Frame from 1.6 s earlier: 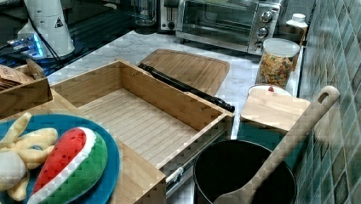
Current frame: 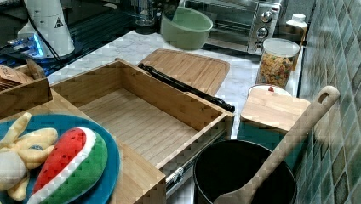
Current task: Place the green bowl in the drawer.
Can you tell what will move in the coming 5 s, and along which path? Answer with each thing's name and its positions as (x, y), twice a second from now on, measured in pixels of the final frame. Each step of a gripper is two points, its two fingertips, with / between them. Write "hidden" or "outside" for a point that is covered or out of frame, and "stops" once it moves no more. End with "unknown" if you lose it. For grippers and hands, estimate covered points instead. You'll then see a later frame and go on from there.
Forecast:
green bowl: (187, 29) (155, 46) (135, 64) (132, 84) (129, 103) (127, 119) stops
robot gripper: (170, 21)/(167, 20) (140, 41)/(137, 40) (121, 62)/(118, 60) (119, 82)/(115, 81) (117, 102)/(113, 101) (116, 119)/(110, 115) (120, 123)/(104, 106) (119, 125)/(99, 103) stops

